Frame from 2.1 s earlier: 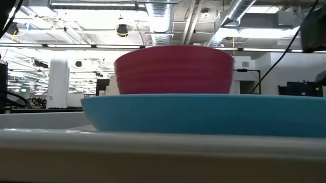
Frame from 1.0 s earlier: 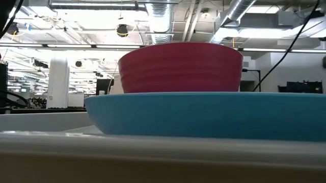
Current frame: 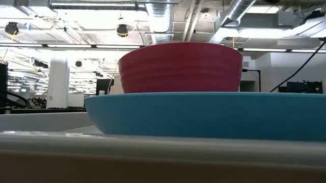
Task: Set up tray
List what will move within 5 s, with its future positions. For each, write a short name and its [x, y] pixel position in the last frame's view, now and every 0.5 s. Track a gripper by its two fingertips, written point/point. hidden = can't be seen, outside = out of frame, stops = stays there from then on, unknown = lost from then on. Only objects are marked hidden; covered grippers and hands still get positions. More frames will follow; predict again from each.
white and teal wrapper: hidden hidden hidden hidden hidden hidden hidden hidden hidden [207, 14] [319, 13]
robot's left gripper: outside [82, 22]/[86, 17] [79, 87]/[85, 86] [91, 113]/[96, 113] [95, 120]/[99, 119] [100, 109]/[103, 108] [101, 112]/[106, 111] [97, 121]/[101, 121] [115, 83]/[115, 83] [190, 18]/[191, 17] [311, 19]/[312, 18]
robot's right gripper: outside outside/[209, 6] [198, 8]/[204, 25] [197, 11]/[203, 28] [197, 11]/[203, 28] [197, 11]/[203, 28] [198, 12]/[203, 29] [199, 15]/[205, 31] [200, 16]/[205, 32] [218, 6]/[220, 22] [236, 4]/[238, 19]

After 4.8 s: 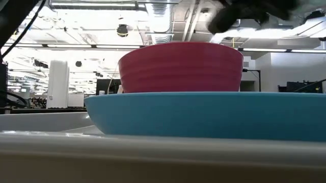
white and teal wrapper: [303, 8] [315, 16] [292, 37] [268, 57] [258, 62] [251, 63] [243, 63] [242, 63] [246, 58] [247, 58] [267, 59]
robot's left gripper: [285, 11]/[286, 10] [318, 18]/[319, 17] [281, 27]/[282, 26] [257, 53]/[258, 52] [254, 57]/[255, 56] [238, 61]/[239, 60] [237, 59]/[237, 59] [238, 58]/[239, 58] [243, 50]/[244, 50] [239, 53]/[240, 52] [241, 55]/[248, 52]
robot's right gripper: [230, 2]/[232, 17] [241, 8]/[243, 23] [257, 12]/[259, 28] [253, 23]/[259, 38] [233, 44]/[243, 54] [230, 47]/[240, 56] [227, 43]/[237, 54] [228, 43]/[237, 54] [223, 44]/[230, 52] [228, 45]/[228, 46] [231, 48]/[231, 48]

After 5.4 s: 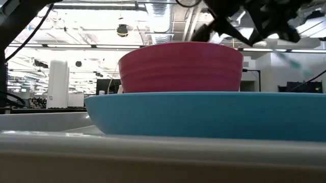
white and teal wrapper: [288, 60] [312, 47] hidden [324, 74] hidden hidden hidden hidden hidden hidden hidden
robot's left gripper: [252, 45]/[261, 38] outside outside outside outside outside outside [149, 15]/[153, 14] [137, 32]/[141, 31] [131, 48]/[135, 47] [122, 92]/[126, 91]
robot's right gripper: [248, 44]/[248, 44] [279, 46]/[279, 46] outside outside outside outside outside [317, 29]/[322, 54] [270, 27]/[276, 49] [252, 38]/[260, 57] [248, 39]/[256, 58]

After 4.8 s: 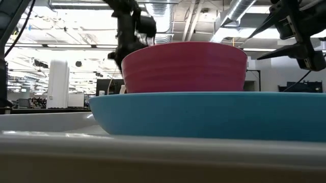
metal spoon: hidden hidden hidden hidden hidden hidden [200, 42] [220, 48] [220, 51] [224, 50] [242, 39]
robot's left gripper: [125, 76]/[129, 75] [126, 103]/[131, 102] [124, 112]/[129, 112] [119, 117]/[124, 118] [129, 109]/[129, 109] [168, 47]/[168, 47] [197, 36]/[197, 36] [217, 36]/[217, 36] [218, 41]/[218, 41] [217, 45]/[217, 45] [235, 29]/[235, 29]
robot's right gripper: [248, 39]/[256, 58] [248, 39]/[256, 58] [248, 39]/[256, 58] [248, 39]/[256, 58] [247, 39]/[255, 58] [233, 43]/[240, 58] [220, 2]/[222, 20] [221, 13]/[222, 24] [219, 19]/[219, 27] [221, 28]/[221, 35] [242, 3]/[239, 13]

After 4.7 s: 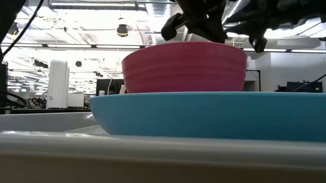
metal spoon: [226, 50] [253, 32] [277, 13] hidden hidden hidden hidden hidden hidden hidden hidden
robot's left gripper: [222, 43]/[222, 43] [248, 13]/[248, 13] outside outside outside [261, 7]/outside [260, 11]/outside [266, 11]/outside [263, 21]/[274, 10] stops
robot's right gripper: [225, 23]/[225, 31] [262, 4]/[257, 15] outside outside outside outside [315, 65]/[315, 65] outside outside outside outside

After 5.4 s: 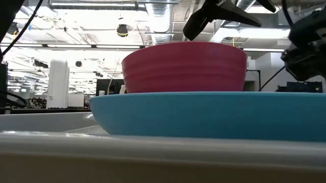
robot's left gripper: [262, 23]/[274, 11] [262, 23]/[274, 11] [261, 25]/[272, 14] [259, 27]/[270, 16] [258, 28]/[270, 16] [258, 28]/[269, 18] [257, 29]/[268, 19] [257, 30]/[268, 19] [256, 30]/[267, 19] [238, 43]/[249, 34] outside
robot's right gripper: outside outside [319, 92]/[321, 97] outside/[320, 98] outside/[316, 116] outside/[316, 132] outside outside outside outside outside

